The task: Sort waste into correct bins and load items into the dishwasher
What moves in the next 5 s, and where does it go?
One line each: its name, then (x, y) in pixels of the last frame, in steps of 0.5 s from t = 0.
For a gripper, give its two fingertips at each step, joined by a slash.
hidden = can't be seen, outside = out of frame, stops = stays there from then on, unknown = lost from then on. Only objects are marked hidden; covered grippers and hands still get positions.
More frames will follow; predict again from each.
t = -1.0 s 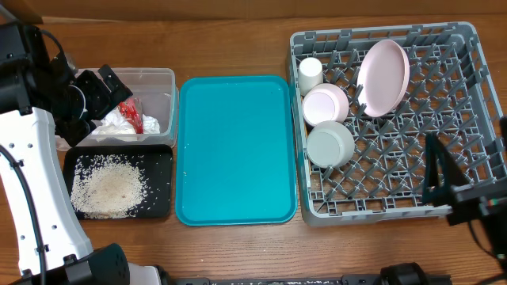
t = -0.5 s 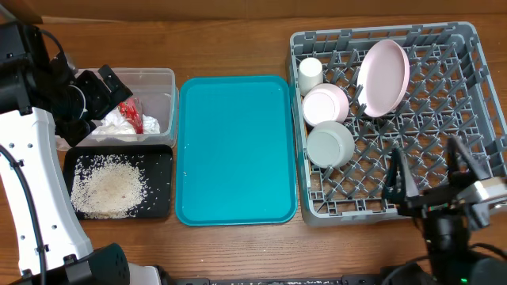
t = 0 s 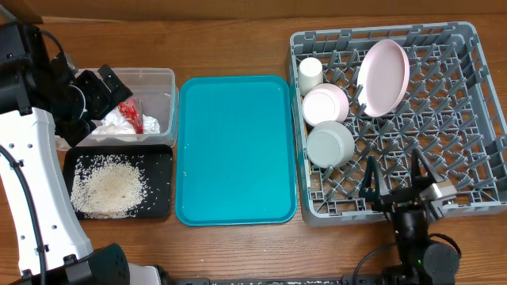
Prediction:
robot's left gripper: (98, 125)/(132, 93) (98, 125)/(132, 93) (98, 125)/(132, 93) (98, 125)/(132, 93) (107, 123)/(146, 95) (108, 129)/(158, 113) (117, 130)/(162, 122) (138, 156)/(176, 153) (141, 170)/(180, 166) (137, 168)/(180, 167) (137, 168)/(180, 168)
robot's right gripper: (371, 157)/(413, 149) (360, 163)/(398, 159) stops

